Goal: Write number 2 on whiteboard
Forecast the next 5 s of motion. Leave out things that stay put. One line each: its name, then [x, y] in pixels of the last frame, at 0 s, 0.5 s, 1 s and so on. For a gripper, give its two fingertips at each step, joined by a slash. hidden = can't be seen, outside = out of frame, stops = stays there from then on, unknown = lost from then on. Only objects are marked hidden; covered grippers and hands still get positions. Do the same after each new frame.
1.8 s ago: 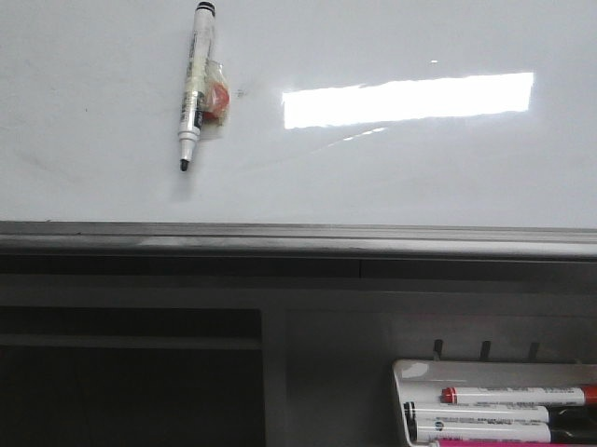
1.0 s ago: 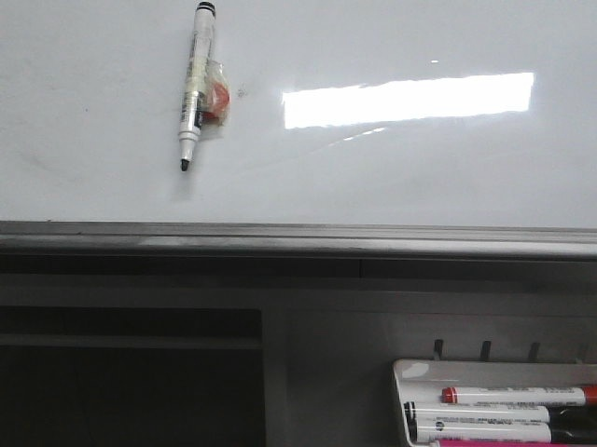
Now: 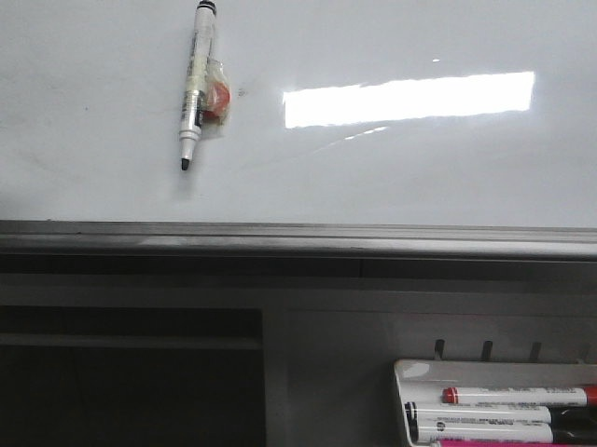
white marker with taped red magnet: [198, 87] [198, 87] [208, 83] [199, 9] hidden hidden hidden hidden hidden [306, 43] [391, 32]
left gripper: outside [202, 115]/[152, 129] [201, 131]/[172, 135] [196, 63]/[168, 58] outside outside outside outside outside outside outside

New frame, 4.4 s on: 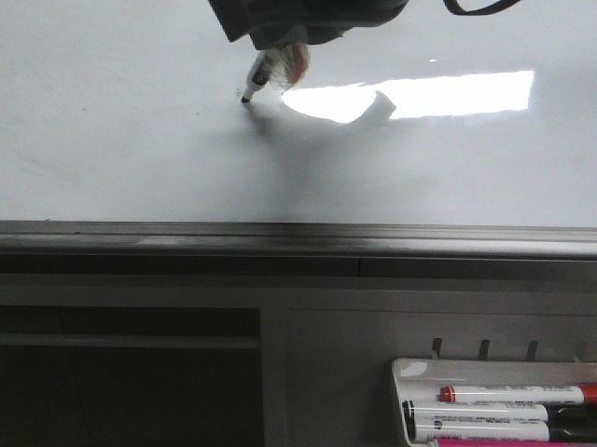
white marker with taped red magnet: [278, 53] [420, 1] [276, 156] [420, 85] [463, 6] hidden hidden hidden hidden [104, 2] [160, 66]
right gripper: [260, 44]/[307, 39] outside [258, 142]/[305, 135] [400, 73]/[447, 67] outside outside outside outside outside outside outside

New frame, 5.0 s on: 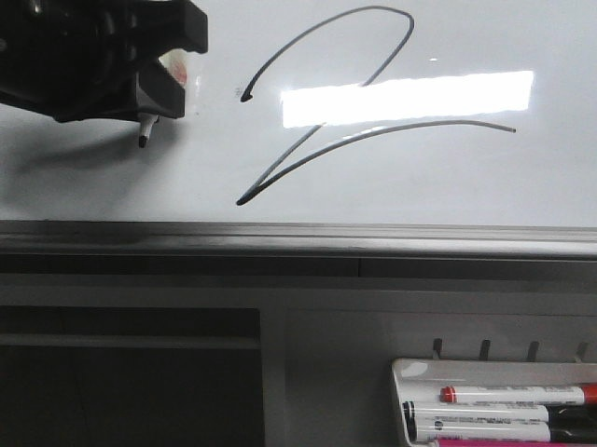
white marker with taped red magnet: [160, 66] [136, 66] [131, 68] [129, 73] [124, 72] stops
left gripper: [181, 105]/[143, 110] [158, 106]/[121, 112] [155, 108]/[118, 113] [168, 108]/[125, 121] [155, 85]/[86, 104] outside outside outside outside outside outside

